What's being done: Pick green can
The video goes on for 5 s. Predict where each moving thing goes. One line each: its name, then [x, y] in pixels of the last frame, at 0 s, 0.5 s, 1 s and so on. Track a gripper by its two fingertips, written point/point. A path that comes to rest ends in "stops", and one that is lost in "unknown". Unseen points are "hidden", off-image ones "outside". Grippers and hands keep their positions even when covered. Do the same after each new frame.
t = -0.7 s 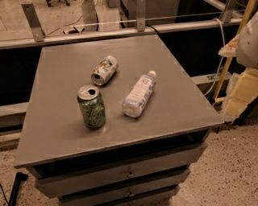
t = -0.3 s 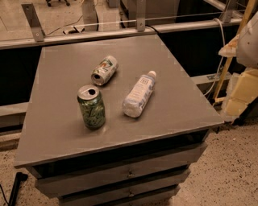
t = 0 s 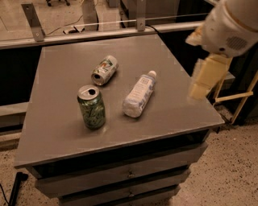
green can: [92, 107] [92, 107] [92, 107] [92, 107] [92, 107] [92, 107] [92, 107] [92, 107] [92, 107] [91, 106] [89, 98]
robot gripper: [193, 101]/[186, 41] [132, 86]/[129, 30] [112, 86]/[107, 33] [106, 96]/[96, 43] [88, 111]/[74, 56] [89, 119]/[71, 65] [94, 126]/[76, 74] [90, 124]/[73, 75] [84, 118]/[73, 83] [78, 112]/[73, 91] [75, 103]/[70, 83]

